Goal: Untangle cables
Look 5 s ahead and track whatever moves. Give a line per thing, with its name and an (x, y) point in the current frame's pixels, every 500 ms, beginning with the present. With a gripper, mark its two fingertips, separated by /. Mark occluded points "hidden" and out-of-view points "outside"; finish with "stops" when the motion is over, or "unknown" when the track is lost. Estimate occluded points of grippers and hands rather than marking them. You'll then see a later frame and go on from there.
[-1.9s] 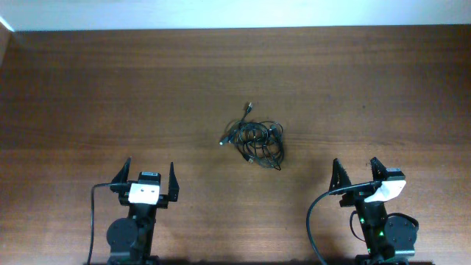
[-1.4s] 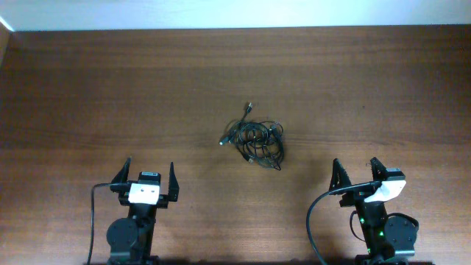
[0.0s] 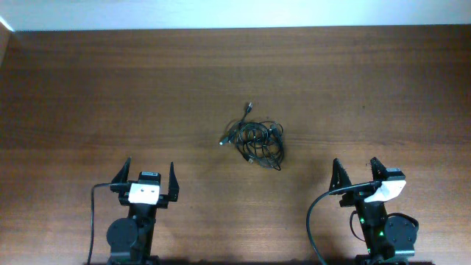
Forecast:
robot's left gripper: (130, 159)/(171, 164) (130, 159)/(171, 164) (128, 159)/(169, 163) (139, 156)/(179, 164) (135, 150)/(177, 160) (134, 109)/(176, 122) (149, 89)/(185, 101) (161, 89)/(190, 95) (212, 102)/(235, 107) (237, 121)/(247, 125) (248, 131)/(249, 132)
robot's right gripper: (337, 161)/(371, 159) (337, 161)/(371, 159) (336, 161)/(371, 159) (337, 160)/(372, 157) (344, 159)/(382, 155) (350, 157)/(393, 150) (340, 133)/(381, 125) (307, 125)/(335, 122) (328, 115)/(355, 123) (330, 118)/(357, 126) (329, 119)/(357, 127)

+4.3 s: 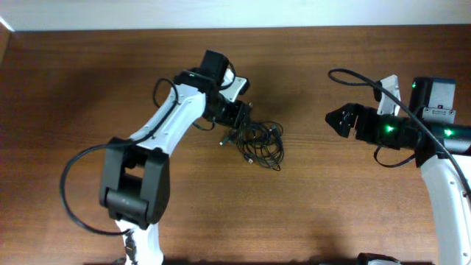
tangled black cable bundle: (258, 141) (262, 140) (270, 122) (284, 111) (286, 111) (276, 110) (255, 106) (279, 125) (302, 143) (325, 162) (313, 140)
robot's left gripper: (232, 119)/(250, 124) (242, 129)/(250, 132) (259, 119)/(259, 119) (269, 103)/(269, 103) (273, 100)/(273, 100) (256, 95)/(256, 95) (230, 91)/(237, 93) (221, 91)/(248, 99) (230, 100)/(253, 108) (281, 116)/(299, 132) (317, 161)/(327, 172)
robot's right gripper: (328, 117)/(355, 125) (330, 119)/(357, 127) (329, 119)/(357, 127) (310, 109)/(331, 113) (278, 107)/(287, 111) (304, 109)/(304, 109) (324, 108)/(324, 108) (330, 98)/(330, 98) (300, 90)/(319, 102) (377, 96)/(399, 123) (382, 106)/(407, 132)

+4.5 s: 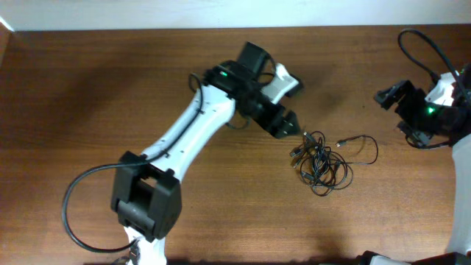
tangled black cable bundle: (325, 162) (313, 140) (300, 118) (287, 96) (254, 97) (224, 99) (235, 99) (248, 110) (257, 116) (263, 120) (251, 100)
robot's left gripper: (281, 116)/(299, 132) (317, 161)/(327, 172) (296, 121)/(296, 121) (279, 89)/(279, 89) (252, 87)/(252, 87) (217, 85)/(217, 85) (233, 89)/(233, 89) (231, 86)/(235, 87) (232, 83)/(242, 86) (259, 101)/(266, 103) (256, 89)/(256, 89)
robot's right gripper: (377, 96)/(399, 123) (382, 106)/(407, 132) (369, 107)/(390, 126) (292, 101)/(309, 106) (294, 104)/(295, 104) (288, 96)/(302, 101) (255, 103)/(267, 104) (257, 104)/(257, 104) (268, 99)/(268, 99) (268, 99)/(268, 99) (279, 115)/(279, 115)

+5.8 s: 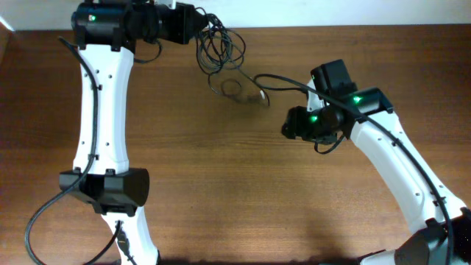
tangled black cable bundle: (223, 55) (233, 88) (238, 94) (239, 92) (244, 95) (277, 113) (271, 115) (258, 107) (241, 98) (253, 102) (260, 97)
robot's left gripper: (208, 22)/(208, 22) (226, 57)/(226, 57) (235, 62)/(235, 62) (235, 61)/(235, 61) (227, 66)/(228, 66) (202, 62)/(216, 65) (253, 87)/(263, 90) (234, 87)/(235, 87) (227, 80)/(227, 80) (248, 83)/(248, 83) (219, 81)/(219, 81)
robot's right gripper: (282, 131)/(303, 135) (265, 88)/(282, 88) (246, 98)/(258, 96) (242, 86)/(256, 85) (266, 99)/(266, 99) (284, 113)/(284, 113) (281, 113)/(282, 113) (283, 115)/(286, 115) (256, 96)/(272, 95) (264, 90)/(266, 89) (286, 72)/(286, 72)

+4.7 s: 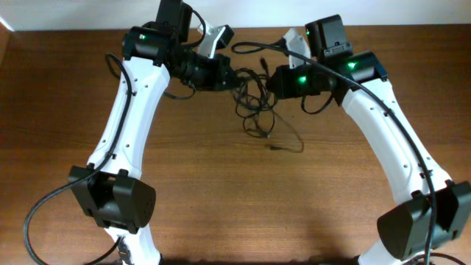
tangled black cable bundle: (257, 101) (262, 95) (278, 110) (294, 125) (293, 124) (292, 125) (298, 124) (285, 113) (255, 105) (264, 118) (245, 82)
robot's left gripper: (240, 83)/(240, 83) (223, 80)/(223, 80) (225, 72)/(248, 85) (289, 89)/(303, 97) (274, 97)/(288, 96) (294, 109)/(307, 108) (312, 116)/(319, 115) (284, 94)/(284, 94) (260, 106)/(260, 106) (269, 95)/(269, 95) (234, 22)/(234, 22)
robot's right gripper: (270, 85)/(270, 85) (296, 86)/(296, 86) (317, 115)/(317, 115) (316, 113)/(317, 113) (316, 113)/(316, 113) (316, 113)/(317, 113) (317, 113)/(317, 113) (320, 109)/(321, 109) (291, 79)/(292, 79) (296, 92)/(319, 103) (283, 104)/(314, 113)

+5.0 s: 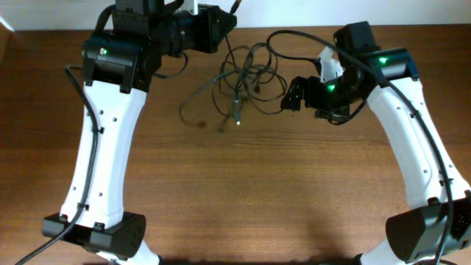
tangled black cable bundle: (245, 82) (245, 99) (229, 97) (230, 98) (231, 99) (233, 107) (237, 118) (246, 116) (277, 101) (302, 102) (296, 105)
robot's left gripper: (234, 22)/(234, 22) (243, 66)/(243, 66) (210, 26)/(210, 26) (228, 43)/(228, 43) (242, 49)/(242, 49) (250, 55)/(250, 55) (251, 49)/(251, 49) (235, 24)/(235, 24) (152, 54)/(152, 54) (180, 63)/(206, 67) (285, 48)/(297, 68)
robot's right gripper: (283, 104)/(314, 113) (285, 56)/(311, 68) (267, 86)/(290, 90) (255, 76)/(277, 74) (263, 51)/(281, 55) (239, 68)/(253, 75) (246, 103)/(259, 105) (254, 114)/(254, 114) (298, 66)/(298, 66) (307, 65)/(307, 65) (307, 68)/(307, 68)

